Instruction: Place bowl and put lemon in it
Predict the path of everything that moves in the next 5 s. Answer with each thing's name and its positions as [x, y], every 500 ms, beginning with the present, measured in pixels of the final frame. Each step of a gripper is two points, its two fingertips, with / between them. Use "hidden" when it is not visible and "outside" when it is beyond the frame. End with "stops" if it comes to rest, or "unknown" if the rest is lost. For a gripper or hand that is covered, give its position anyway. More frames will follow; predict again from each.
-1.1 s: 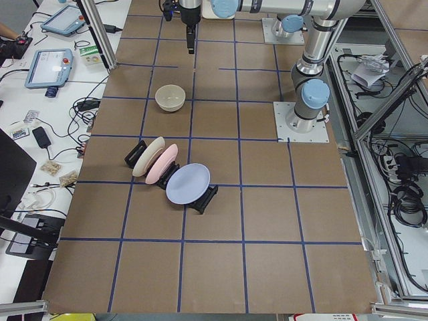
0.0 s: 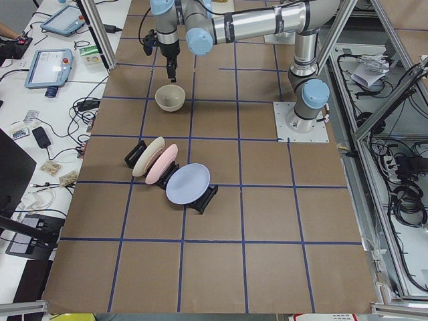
cream bowl: [170, 98] [170, 98] [170, 98] [170, 98] [169, 98] [170, 95] [177, 83] [183, 70] [189, 60] stops
right black gripper (near arm): [173, 82]/[173, 79] [162, 101]/[163, 95] [164, 108]/[164, 101] [166, 113]/[167, 107] [168, 115]/[168, 110] [169, 110]/[170, 107] [176, 96]/[177, 93] [183, 82]/[183, 80] [189, 71]/[189, 68] stops

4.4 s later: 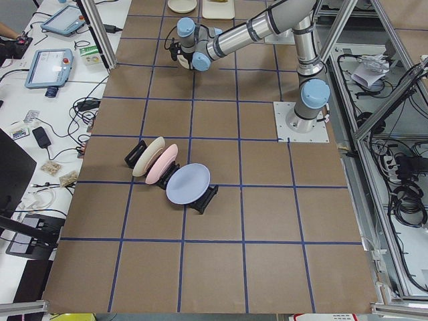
right black gripper (near arm): [191, 70]/[191, 67] [190, 71]/[190, 67] [189, 73]/[189, 67] [190, 67]/[190, 62] [192, 59]/[192, 54] [194, 54]/[194, 49] stops

